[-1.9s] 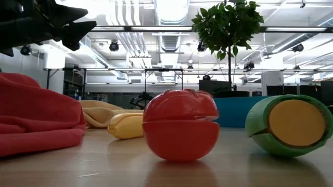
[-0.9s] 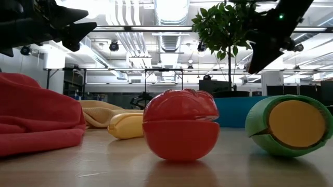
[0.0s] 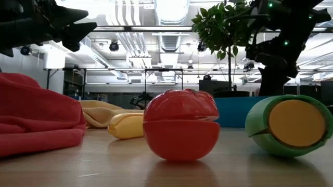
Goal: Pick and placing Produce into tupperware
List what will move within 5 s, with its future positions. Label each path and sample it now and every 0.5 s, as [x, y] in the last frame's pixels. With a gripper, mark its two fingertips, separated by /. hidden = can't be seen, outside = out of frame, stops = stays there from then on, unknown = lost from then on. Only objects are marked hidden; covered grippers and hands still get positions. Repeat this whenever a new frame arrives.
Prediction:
robot's right gripper: [260, 98]/[262, 98] [260, 98]/[263, 98] [255, 87]/[259, 90] outside outside outside outside outside outside outside outside

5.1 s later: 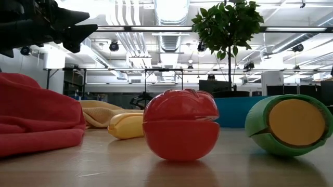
green toy pear: hidden hidden hidden [251, 47] [242, 42] [245, 64] [250, 87] [252, 98] hidden hidden hidden
robot's right gripper: outside outside outside [267, 71]/[262, 69] [227, 41]/[232, 44] [236, 71]/[240, 74] [243, 92]/[247, 92] [250, 108]/[253, 106] [243, 103]/[249, 101] [218, 6]/[216, 25] outside/[217, 17]

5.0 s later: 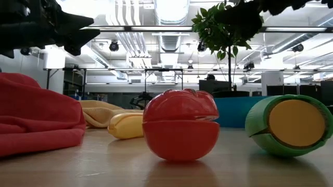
robot's left gripper: [98, 30]/[92, 20] [104, 11]/outside [149, 45]/[148, 35] [162, 51]/[167, 40] [169, 85]/[181, 76] [163, 101]/[176, 95] [161, 104]/[175, 98] [163, 115]/[178, 110] [163, 116]/[168, 115] [175, 101]/[175, 100] [208, 45]/[208, 45]
robot's right gripper: outside/[217, 17] outside outside outside outside outside/[231, 1] outside/[231, 3] outside/[231, 3] outside/[231, 3] outside/[231, 3] outside/[233, 6]

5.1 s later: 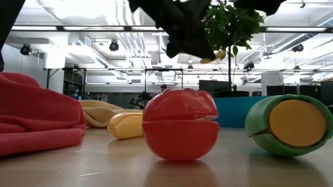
small yellow toy banana: [213, 57] [223, 78] [227, 93] [226, 96] hidden hidden hidden hidden hidden hidden hidden
robot's left gripper: [211, 43]/[211, 43] [222, 64]/[222, 64] [228, 76]/[228, 76] [225, 82]/[225, 82] [229, 75]/[235, 69] [206, 10]/[211, 1] [166, 3]/outside [174, 10]/outside [156, 30]/[164, 6] [146, 67]/[158, 47] [133, 82]/[149, 68]
robot's right gripper: outside/[234, 5] outside/[236, 5] outside/[236, 7] [235, 1]/[236, 8] [236, 3]/[236, 10] [236, 2]/[236, 10] outside/[237, 3] outside stops

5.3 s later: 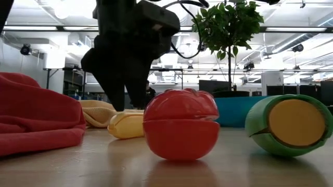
thick yellow toy banana: [132, 126] [132, 126] [132, 125] [141, 118] [185, 91] [210, 83] [223, 86] hidden hidden hidden hidden
robot's left gripper: [132, 91]/[148, 79] [139, 101]/[156, 91] [137, 121]/[154, 115] [147, 116]/[154, 114] [180, 91]/[186, 89] [214, 57]/[219, 54] [218, 78]/[223, 76] [219, 76]/[227, 74] [219, 76]/[228, 72] [228, 54]/[234, 46] [234, 41]/[239, 26]

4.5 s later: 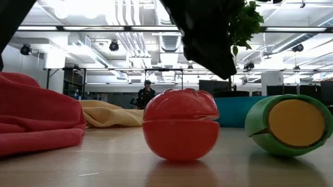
red toy tomato: [181, 125] [181, 125] [181, 125] [181, 125] [181, 125] [181, 125] [179, 124] [176, 123] [184, 114] [197, 98] [211, 82]
robot's left gripper: [228, 54]/[234, 46] [234, 41]/[239, 26] [217, 36]/outside [199, 26]/outside [197, 56]/outside [196, 80]/[210, 36] [200, 107]/[216, 79] [199, 107]/[207, 90] [200, 105]/[207, 89] [212, 83]/[217, 67] [220, 74]/[221, 69]

